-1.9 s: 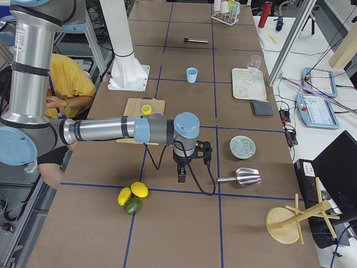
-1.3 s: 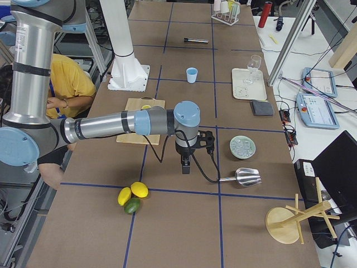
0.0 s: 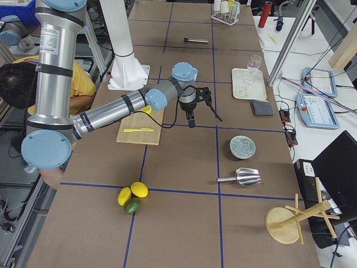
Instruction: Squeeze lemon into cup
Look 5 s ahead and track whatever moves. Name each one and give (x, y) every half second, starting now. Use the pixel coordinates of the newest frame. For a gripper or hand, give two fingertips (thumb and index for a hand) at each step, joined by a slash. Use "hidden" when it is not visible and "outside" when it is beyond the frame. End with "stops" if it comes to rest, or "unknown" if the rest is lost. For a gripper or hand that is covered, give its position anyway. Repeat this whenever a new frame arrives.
lemon slice: (146, 108) (146, 108) (146, 108) (146, 108) (146, 108) (147, 108) (147, 109) (148, 109) (148, 107) (149, 106) (151, 100)
hand on the right: outside outside outside (39, 97)/(32, 102) (40, 96)/(34, 100) (42, 94)/(35, 97) (45, 91)/(37, 94) (47, 88)/(39, 92) outside outside outside
robot's right gripper: (189, 114)/(192, 128) (175, 101)/(175, 113) (161, 98)/(160, 108) (153, 100)/(152, 110) (151, 103)/(150, 113) (150, 104)/(148, 114) (149, 104)/(147, 114) (148, 105)/(147, 114) (148, 107)/(147, 115) (149, 104)/(148, 111) (152, 99)/(151, 105)

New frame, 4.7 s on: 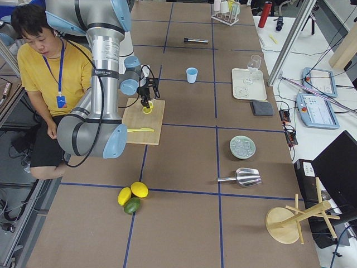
lemon slice: (150, 105) (153, 96) (160, 85) (171, 71) (181, 64) (191, 63) (192, 69) hidden hidden hidden hidden
hand on the right: outside (60, 136)/(61, 141) (60, 135)/(62, 141) (62, 135)/(64, 140) (64, 136)/(66, 141) (65, 138)/(69, 145) (65, 137)/(68, 143) (65, 136)/(67, 142) (65, 136)/(67, 142) (65, 135)/(67, 141) outside
robot's right gripper: (150, 102)/(149, 108) (154, 97)/(153, 101) (158, 88)/(158, 88) (168, 74)/(168, 74) (186, 66)/(186, 66) (193, 66)/(193, 67) (193, 65)/(192, 69) (192, 62)/(192, 70) (197, 71)/(199, 80) (205, 94)/(210, 105) (198, 141)/(203, 156)

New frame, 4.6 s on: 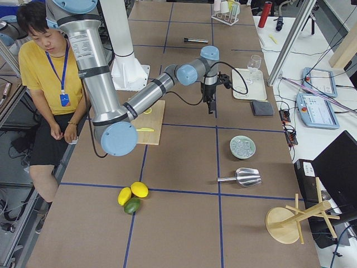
robot's left gripper: outside outside outside/(208, 4) (211, 19)/(209, 23) (210, 33)/(209, 38) (208, 36)/(208, 41) (207, 38)/(206, 43) stops
robot's right gripper: (205, 103)/(210, 114) (195, 147)/(199, 163) (178, 166)/(181, 185) (175, 169)/(178, 189) (175, 170)/(178, 190) stops

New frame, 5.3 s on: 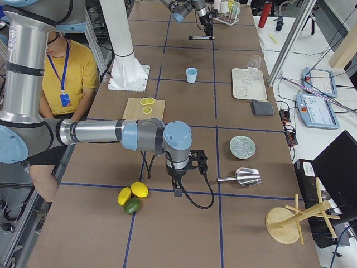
steel muddler with black tip: (201, 38) (211, 35) (207, 42) (203, 50) (199, 57) (197, 64) (194, 68) (195, 65) (199, 57) (201, 51) (202, 46)
robot's left gripper: (213, 38)/(212, 39) (225, 31)/(223, 32) (219, 35)/(217, 36) (214, 41)/(211, 42) (207, 50)/(203, 50) (206, 56)/(202, 57) (201, 64)/(198, 65) (201, 60)/(198, 61) (208, 48)/(204, 49) (213, 46)/(210, 48) (214, 47)/(212, 49)
robot's right gripper: (175, 173)/(177, 193) (175, 174)/(177, 194) (175, 175)/(176, 195) (174, 176)/(175, 197) (174, 179)/(174, 200) (173, 180)/(173, 202) (172, 183)/(172, 204) stops

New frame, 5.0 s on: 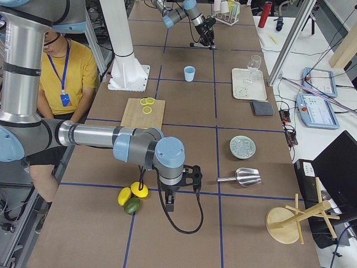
steel muddler with black tip: (202, 46) (199, 43) (195, 40) (194, 40) stops
robot's left gripper: (214, 47)/(212, 49) (211, 42)/(210, 44) (206, 38)/(205, 41) (202, 37)/(202, 39) (202, 36)/(202, 40) (206, 26)/(205, 34) (213, 3)/(209, 9) outside outside stops

